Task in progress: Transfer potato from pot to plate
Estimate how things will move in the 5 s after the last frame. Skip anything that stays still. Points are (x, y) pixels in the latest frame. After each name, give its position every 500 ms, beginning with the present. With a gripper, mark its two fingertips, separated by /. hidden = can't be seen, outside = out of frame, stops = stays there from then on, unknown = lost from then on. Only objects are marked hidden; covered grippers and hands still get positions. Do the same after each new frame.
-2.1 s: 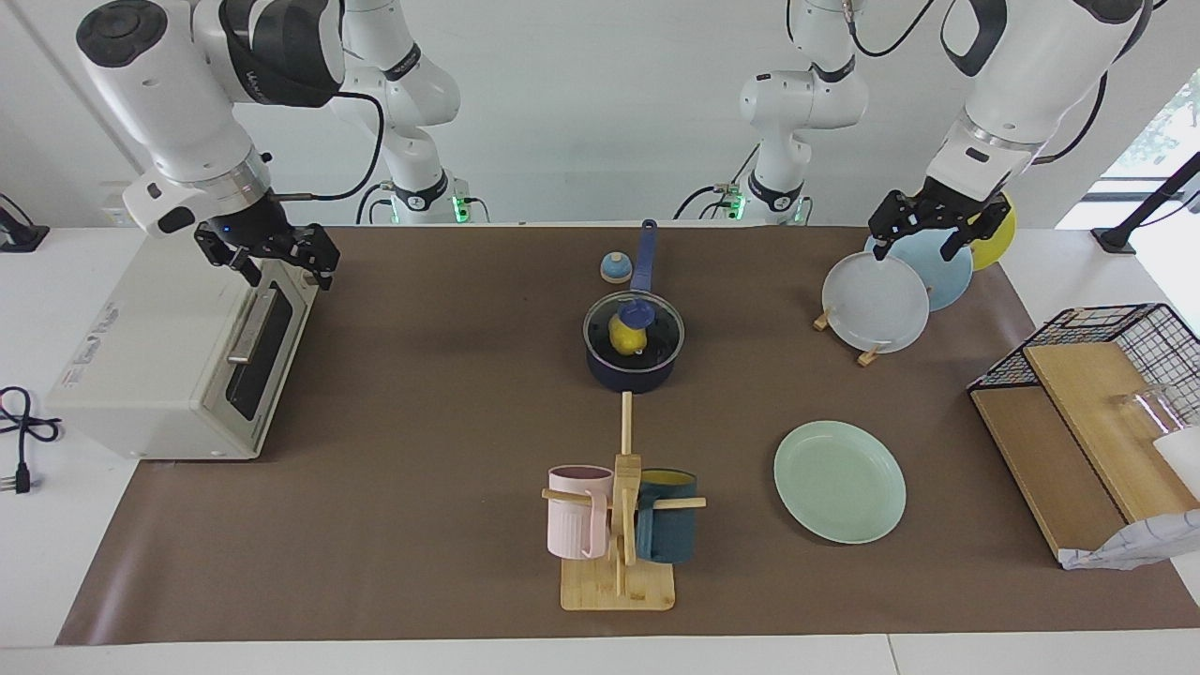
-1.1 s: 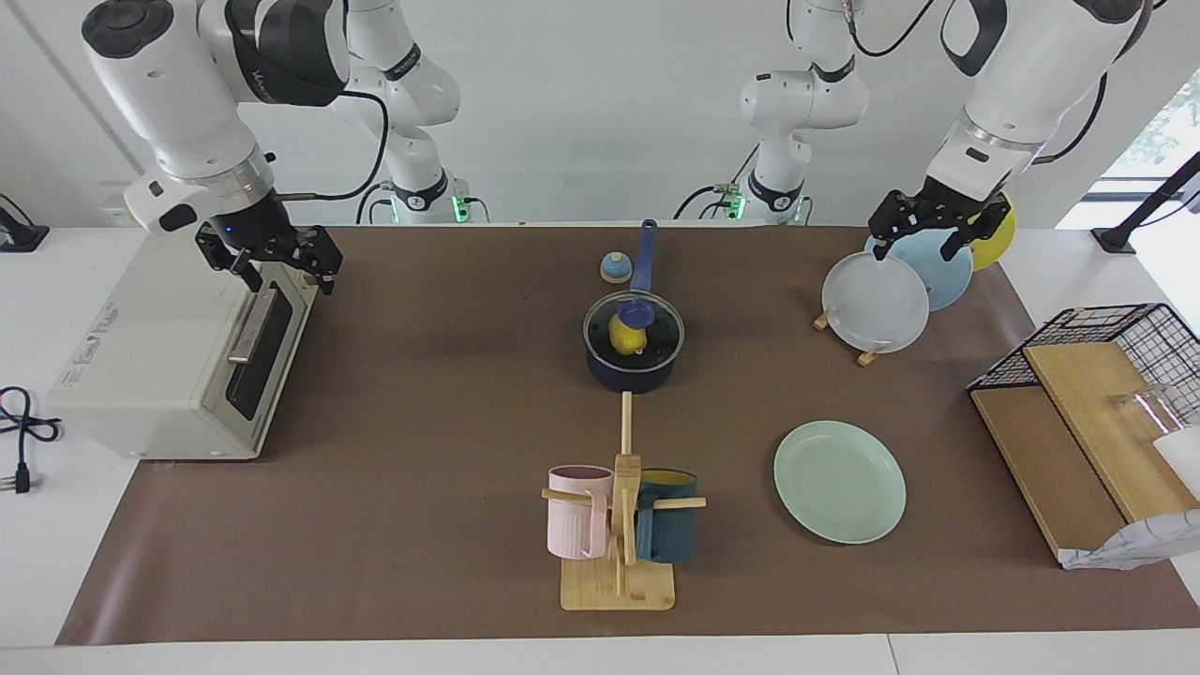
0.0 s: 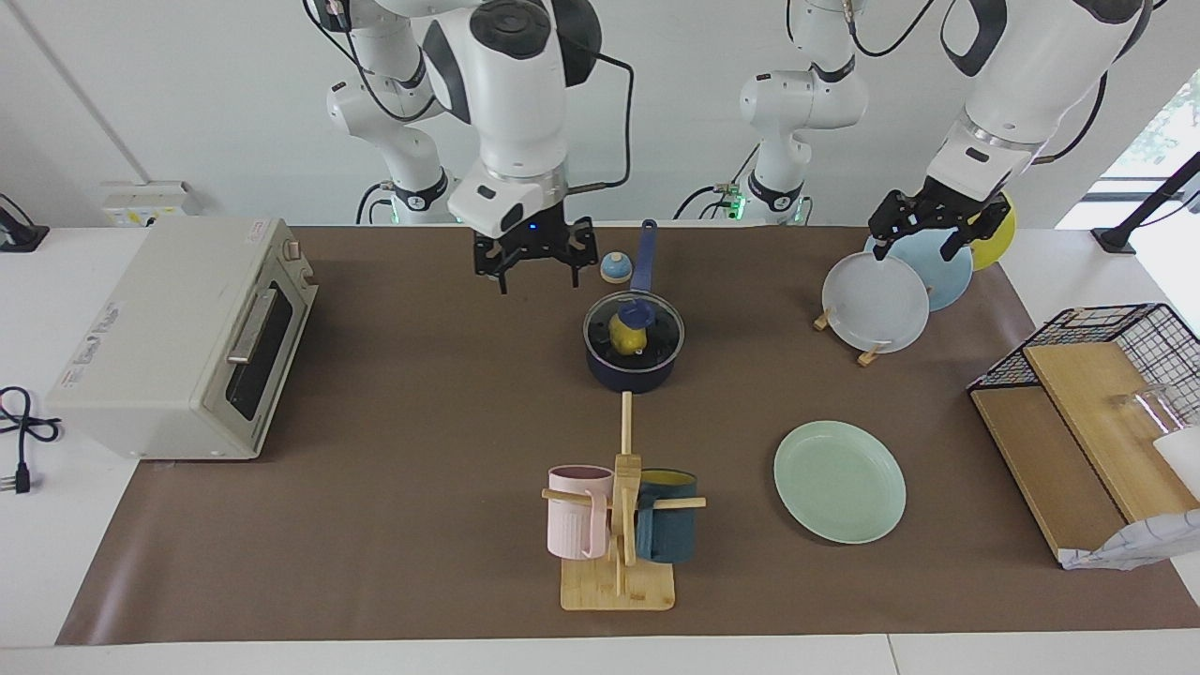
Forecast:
glass lid with blue knob: (634, 332) (634, 332) (634, 332) (634, 332) (634, 332) (636, 330) (634, 331) (601, 345) (484, 383) (391, 410) (377, 415)
robot's left gripper: (883, 255)/(946, 254) (883, 255)/(946, 254) (883, 255)/(946, 254) (883, 255)/(946, 254) (883, 255)/(946, 254) (883, 255)/(946, 254) (883, 255)/(946, 254) (879, 254)/(941, 254) (844, 256)/(907, 255) (726, 261)/(784, 253) (643, 322)/(692, 308)
robot's right gripper: (506, 289)/(571, 284) (616, 301)/(675, 296) (624, 328)/(678, 322) (619, 323)/(669, 316) (616, 323)/(663, 317) (620, 328)/(658, 323) (621, 328)/(656, 323) (599, 335)/(637, 330) (451, 381)/(493, 372) (370, 411)/(412, 399) (352, 416)/(392, 403)

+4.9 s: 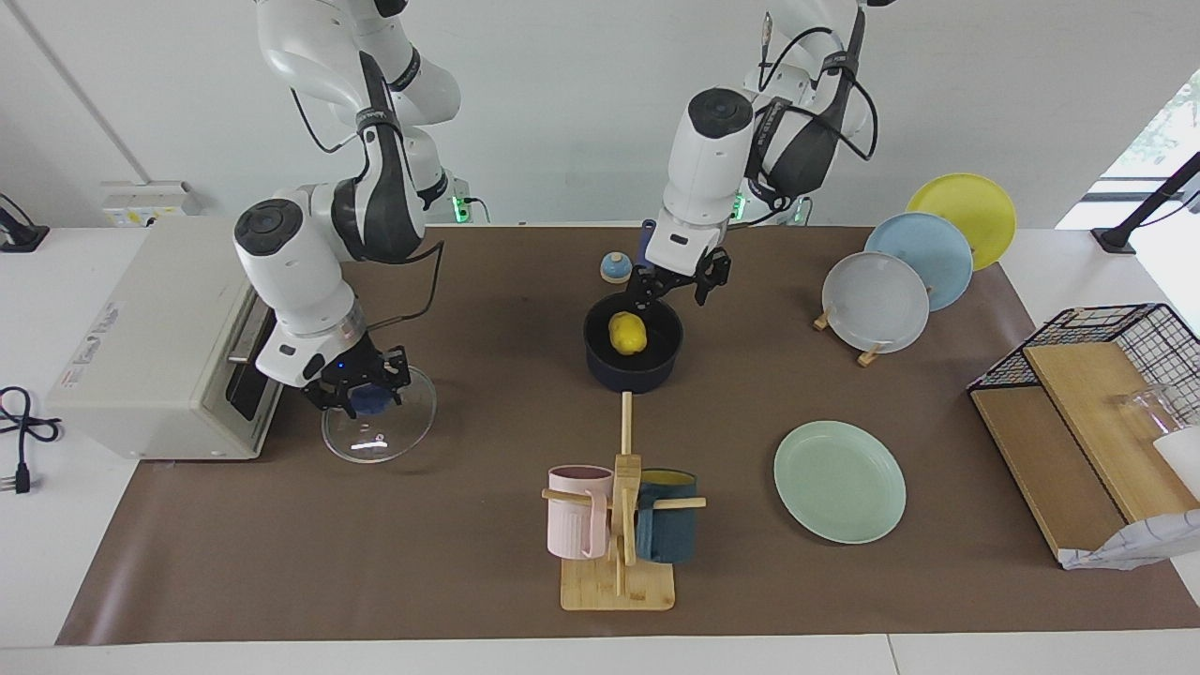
yellow potato: (628, 334) (628, 334) (628, 334) (628, 334) (628, 334) (625, 336) (641, 334) (710, 331) (829, 398) (843, 465) (838, 469)
robot's left gripper: (647, 314)/(698, 301) (616, 344)/(662, 328) (609, 338)/(654, 323) (605, 337)/(649, 322) (599, 336)/(641, 320) (605, 336)/(634, 326) (619, 333)/(648, 322) (694, 322)/(727, 311) (821, 393)/(856, 387) (829, 459)/(863, 455) (822, 461)/(860, 457)
robot's right gripper: (356, 415)/(396, 403) (339, 425)/(378, 412) (343, 427)/(380, 413) (346, 429)/(383, 416) (338, 433)/(388, 415) (309, 387)/(369, 374) (275, 308)/(341, 301) (271, 284)/(338, 282) (265, 276)/(331, 275) (261, 272)/(327, 272) (247, 264)/(313, 265)

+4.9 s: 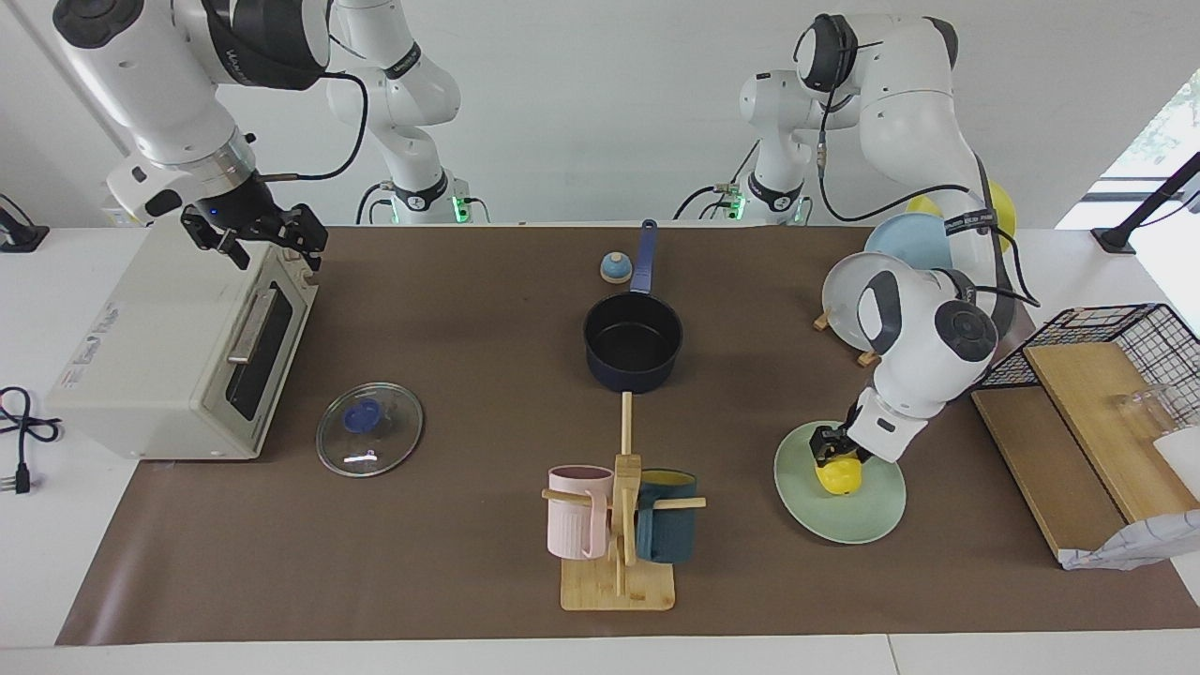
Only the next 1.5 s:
robot's left gripper: (823, 462)/(858, 458) (856, 428)/(912, 423) (924, 283)/(987, 278) (898, 231)/(957, 228)

